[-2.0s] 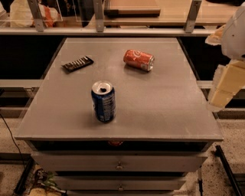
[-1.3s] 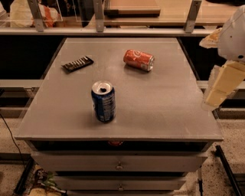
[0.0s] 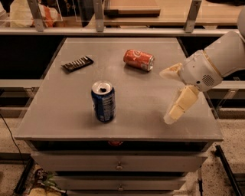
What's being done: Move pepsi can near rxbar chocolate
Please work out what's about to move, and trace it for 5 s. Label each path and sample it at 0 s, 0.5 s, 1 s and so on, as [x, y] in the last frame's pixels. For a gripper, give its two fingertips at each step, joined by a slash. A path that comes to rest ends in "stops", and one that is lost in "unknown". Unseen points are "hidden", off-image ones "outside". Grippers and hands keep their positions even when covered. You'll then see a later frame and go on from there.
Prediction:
blue pepsi can: [104, 101] [104, 101] [104, 101] [104, 101] [103, 103] [101, 104] [99, 106] [103, 97] [107, 87] [102, 76] [97, 65]
robot gripper: [160, 74]/[167, 121] [145, 78]/[149, 126] [129, 81]/[132, 131] [115, 79]/[115, 130] [103, 82]/[101, 122] [93, 87]/[90, 114] [91, 88]/[88, 112] [96, 80]/[93, 102] [101, 69]/[97, 93] [96, 59]/[92, 81] [91, 49]/[87, 69]

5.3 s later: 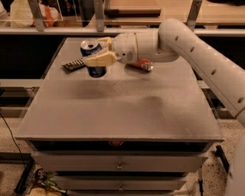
blue pepsi can: [93, 58] [91, 57] [88, 56] [86, 55] [84, 55] [83, 55] [83, 57] stops
red coke can: [139, 60] [139, 60] [139, 60] [139, 60] [139, 60] [140, 59] [156, 45] [172, 31] [173, 31] [173, 31] [170, 31]
robot gripper: [88, 42]/[83, 61] [86, 42]/[81, 59] [84, 42]/[79, 57] [82, 42]/[76, 56] [80, 41]/[75, 56] [78, 41]/[73, 56] [84, 42]/[76, 63] [91, 42]/[81, 69] [96, 40]/[85, 68] [101, 40]/[89, 68] [107, 40]/[94, 69]

